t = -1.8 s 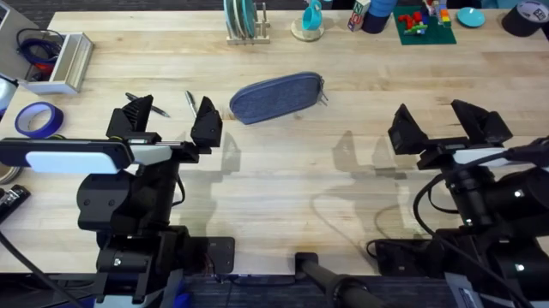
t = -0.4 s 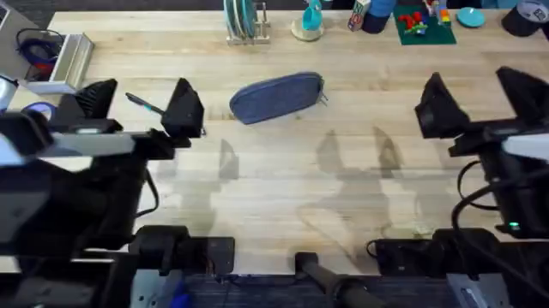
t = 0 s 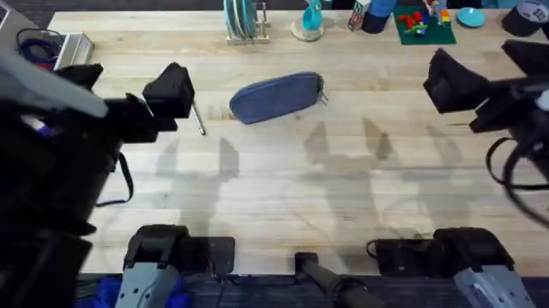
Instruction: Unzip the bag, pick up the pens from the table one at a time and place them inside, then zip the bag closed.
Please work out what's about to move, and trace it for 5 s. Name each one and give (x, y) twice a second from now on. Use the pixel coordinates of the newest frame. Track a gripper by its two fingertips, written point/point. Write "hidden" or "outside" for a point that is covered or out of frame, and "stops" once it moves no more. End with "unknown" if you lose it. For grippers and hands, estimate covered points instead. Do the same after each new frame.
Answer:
robot's left gripper: (101, 66)/(167, 63) (127, 63)/(186, 63) (156, 70)/(207, 70) (158, 74)/(209, 73) (156, 90)/(206, 90) (144, 89)/(197, 90) (142, 77)/(196, 82) (171, 59)/(212, 80) (200, 63)/(223, 90) (217, 78)/(229, 105) (224, 75)/(234, 103)
robot's right gripper: (444, 50)/(506, 44) (432, 47)/(489, 43) (409, 64)/(456, 64) (405, 65)/(450, 66) stops

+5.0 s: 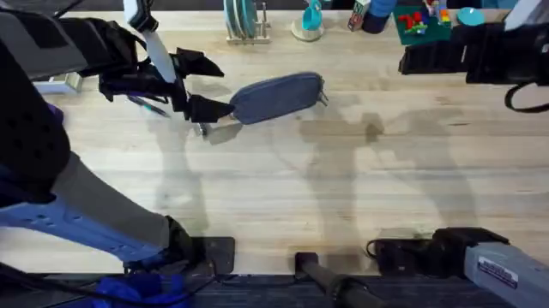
robot's left gripper: (224, 75)/(234, 103) (231, 74)/(240, 102) (239, 78)/(247, 106) (243, 91)/(243, 91) stops
robot's right gripper: (404, 65)/(450, 66) (404, 65)/(450, 66) (404, 65)/(450, 66) (404, 65)/(450, 66) (403, 73)/(448, 75) (397, 74)/(439, 72) (371, 86)/(404, 77) (351, 84)/(382, 72) (341, 88)/(370, 78) (333, 85)/(361, 76) (324, 84)/(349, 76)

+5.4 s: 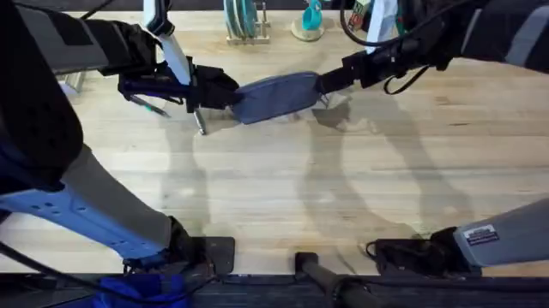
robot's right gripper: (316, 87)/(339, 79) (311, 84)/(334, 76) (310, 81)/(330, 75) (309, 86)/(321, 83) (311, 85)/(322, 82) (317, 83)/(317, 83) (318, 85)/(318, 85) (321, 85)/(321, 85) (323, 64)/(323, 64) (323, 64)/(324, 64) (314, 54)/(339, 55)

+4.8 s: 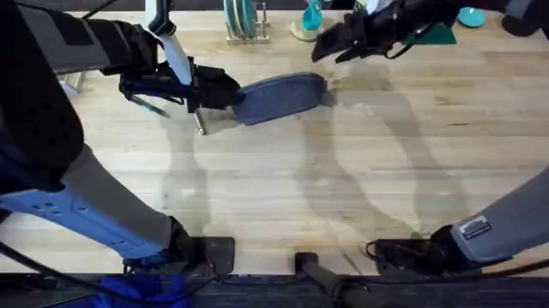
robot's right gripper: (315, 57)/(336, 58) (314, 54)/(340, 56) (322, 65)/(349, 66) (341, 71)/(374, 68) (341, 87)/(374, 84) (341, 86)/(372, 81) (325, 86)/(355, 77) (322, 84)/(352, 77) (318, 92)/(346, 85) (316, 87)/(341, 81) (315, 84)/(341, 78)

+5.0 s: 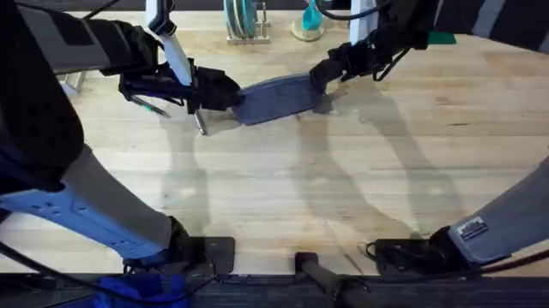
robot's right gripper: (315, 84)/(341, 78) (319, 86)/(335, 83) (323, 87)/(331, 85) (325, 84)/(325, 84) (325, 84)/(325, 84) (328, 84)/(328, 84) (330, 74)/(330, 74) (326, 75)/(326, 75) (316, 74)/(316, 74) (311, 75)/(311, 75) (303, 73)/(303, 73)

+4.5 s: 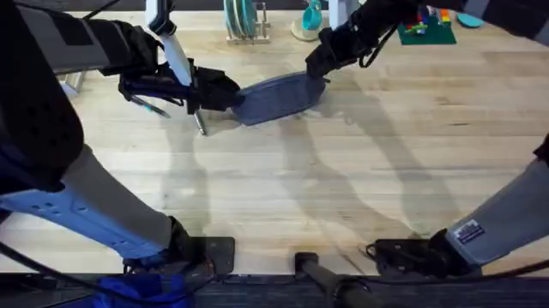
robot's right gripper: (311, 75)/(311, 75) (303, 73)/(303, 73) (284, 76)/(284, 76) (271, 79)/(271, 79) (259, 81)/(260, 81) (252, 82)/(252, 82) (241, 88)/(241, 88) (239, 89)/(239, 89) (241, 92)/(241, 92) (230, 102)/(246, 94) (223, 109)/(254, 92)

